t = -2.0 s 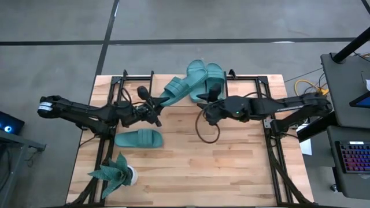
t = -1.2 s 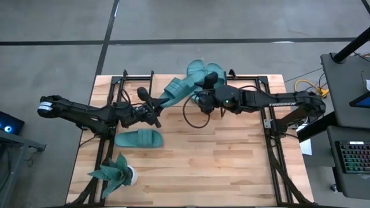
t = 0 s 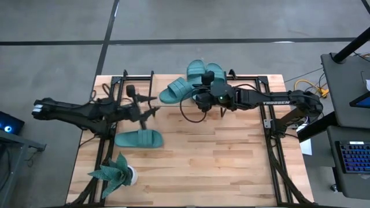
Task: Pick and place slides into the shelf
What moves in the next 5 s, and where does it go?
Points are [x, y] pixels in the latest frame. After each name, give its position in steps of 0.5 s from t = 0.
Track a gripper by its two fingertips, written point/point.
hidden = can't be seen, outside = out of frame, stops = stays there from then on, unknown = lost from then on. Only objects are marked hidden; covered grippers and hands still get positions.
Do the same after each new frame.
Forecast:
teal slide sandal: [180, 90] [178, 99] [177, 106] [178, 106] [179, 105] [179, 105] [179, 104] [172, 90] [165, 77] [169, 81] [171, 85]
robot's left gripper: [156, 97]/[159, 105] [143, 114]/[143, 125] [159, 106]/[159, 114] [170, 106]/[168, 114] [169, 101]/[168, 109] [173, 102]/[173, 108] [172, 101]/[172, 101] [167, 91]/[167, 91] [157, 78]/[157, 78] [166, 84]/[166, 84] [167, 86]/[167, 86]
robot's right gripper: [193, 88]/[193, 86] [183, 96]/[183, 94] [182, 103]/[182, 101] [185, 102]/[184, 101] [185, 100]/[184, 98] [183, 102]/[182, 101] [183, 101]/[183, 99] [191, 87]/[194, 78] [207, 83]/[212, 77] [208, 95]/[212, 89] [210, 93]/[215, 87]

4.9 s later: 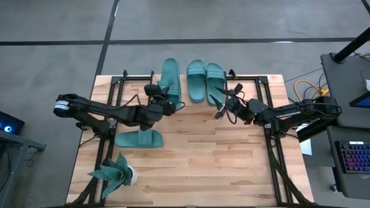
teal slide sandal: [171, 84] [171, 89] [167, 95] [164, 97] stops
robot's left gripper: [168, 86]/[168, 86] [170, 91]/[170, 91] [165, 96]/[165, 96] [162, 98]/[162, 98] [162, 98]/[162, 98] [162, 96]/[163, 101] [161, 96]/[162, 103] [159, 98]/[161, 106] [157, 100]/[158, 108] [152, 115]/[154, 124] [135, 124]/[140, 128]

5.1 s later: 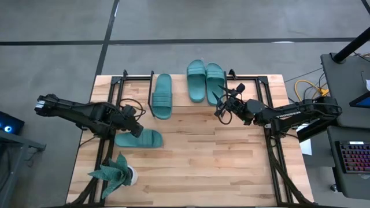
teal slide sandal: [139, 139] [139, 139] [142, 139] [143, 139] [144, 139] [146, 138] [149, 132] [153, 127] [153, 127] [153, 125] [158, 114]
robot's left gripper: [135, 124]/[141, 128] [138, 132]/[143, 134] [143, 135]/[148, 138] [145, 139]/[150, 142] [149, 141]/[150, 142] [151, 141]/[151, 141] [153, 131]/[153, 131] [155, 131]/[155, 131] [155, 131]/[155, 131] [156, 131]/[156, 131] [159, 124]/[158, 130]
robot's right gripper: [212, 92]/[217, 86] [212, 92]/[217, 86] [212, 92]/[217, 86] [212, 92]/[217, 86] [212, 92]/[217, 86] [207, 101]/[210, 94] [203, 139]/[202, 133] [176, 131]/[175, 128] [166, 133]/[165, 131] [166, 132]/[165, 131] [168, 124]/[168, 124]

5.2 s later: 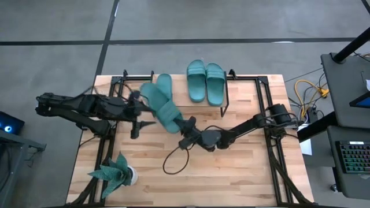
teal slide sandal: [162, 107] [185, 87] [189, 95] [186, 97] [183, 98] stops
robot's left gripper: [156, 114]/[156, 123] [143, 97]/[145, 107] [139, 96]/[142, 105] [131, 92]/[134, 102] [123, 88]/[126, 97] [122, 88]/[125, 97] [126, 90]/[129, 99] stops
robot's right gripper: [173, 119]/[173, 118] [190, 103]/[190, 103] [193, 109]/[193, 108] [189, 111]/[189, 110] [184, 111]/[184, 110] [183, 111]/[183, 110] [183, 113]/[183, 112] [183, 113]/[183, 112] [184, 114]/[184, 113] [184, 116]/[184, 111] [184, 119]/[184, 113]

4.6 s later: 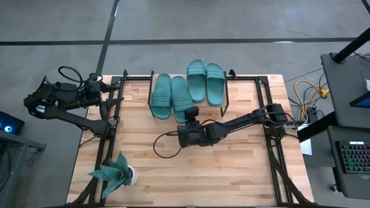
robot's right gripper: [184, 117]/[184, 111] [184, 119]/[185, 113] [183, 124]/[183, 118] [181, 124]/[181, 118] [183, 137]/[183, 132] [202, 142]/[202, 141] [212, 109]/[212, 109] [230, 121]/[230, 121] [236, 126]/[236, 126] [236, 121]/[236, 121] [233, 122]/[233, 122]

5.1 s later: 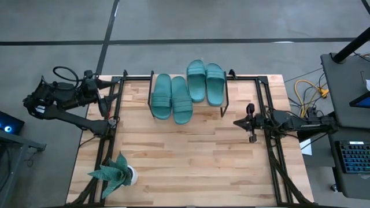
robot's left gripper: [123, 85]/[127, 94] [136, 97]/[137, 107] [150, 114]/[150, 124] [151, 106]/[152, 116] [154, 113]/[154, 114] [149, 116]/[149, 116] [145, 119]/[145, 119] [146, 124]/[146, 124] stops

